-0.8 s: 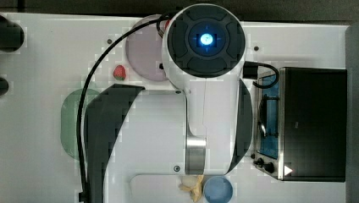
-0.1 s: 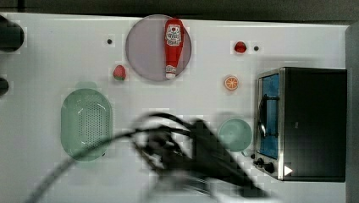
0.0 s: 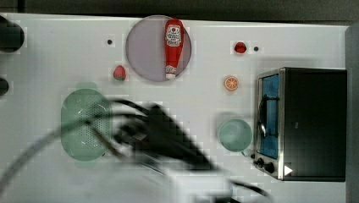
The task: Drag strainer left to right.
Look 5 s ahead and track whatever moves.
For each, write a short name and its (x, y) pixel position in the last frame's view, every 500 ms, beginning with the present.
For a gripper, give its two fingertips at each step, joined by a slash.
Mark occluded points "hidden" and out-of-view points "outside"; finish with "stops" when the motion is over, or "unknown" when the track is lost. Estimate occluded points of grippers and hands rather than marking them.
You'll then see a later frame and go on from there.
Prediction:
green oval strainer: (86, 124) (86, 124) (86, 124) (86, 124) (86, 124) (86, 124) (95, 124) (116, 121) (141, 120) (166, 119) (186, 119)
gripper: (181, 166)/(147, 130) (80, 152)/(58, 127) (69, 162)/(59, 136) (75, 138)/(72, 113) (99, 145)/(100, 122) (100, 139)/(100, 116) (112, 133)/(113, 110) (134, 131)/(137, 108) (162, 129)/(164, 107) (180, 128)/(182, 106) (203, 133)/(205, 111)

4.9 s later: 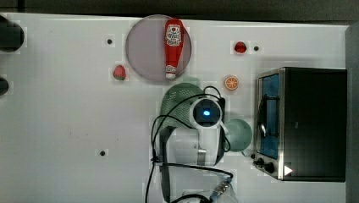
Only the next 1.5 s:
green oval strainer: (185, 119) (189, 119) (193, 120) (193, 120)
gripper: (200, 131)/(202, 108) (205, 136)/(206, 114) (202, 132)/(193, 109) (212, 138)/(196, 107)

